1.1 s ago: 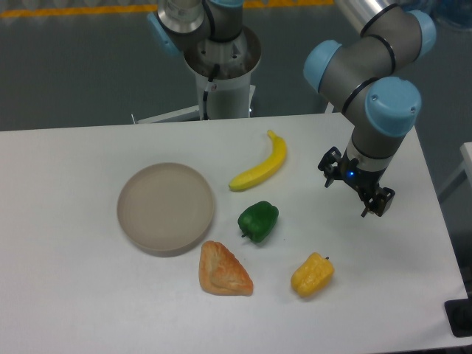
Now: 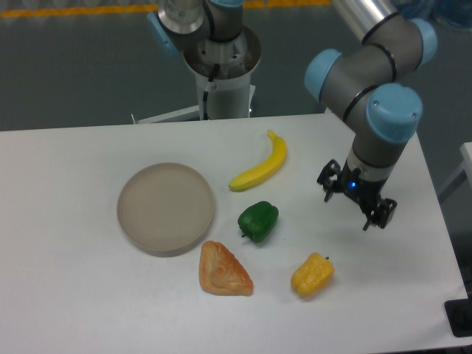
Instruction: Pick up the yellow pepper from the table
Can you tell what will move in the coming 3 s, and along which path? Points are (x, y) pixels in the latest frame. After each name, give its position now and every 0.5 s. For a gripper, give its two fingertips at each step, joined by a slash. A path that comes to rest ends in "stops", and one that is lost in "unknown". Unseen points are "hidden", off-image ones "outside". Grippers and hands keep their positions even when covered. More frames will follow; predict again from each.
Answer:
yellow pepper: (312, 275) (312, 275) (312, 275) (312, 275) (321, 251) (332, 220) (341, 194)
gripper: (364, 220)/(330, 194) (351, 271)/(315, 245) (334, 281)/(301, 254) (327, 282)/(301, 259) (324, 257)/(318, 252) (342, 201)/(336, 197) (350, 190)/(344, 184)

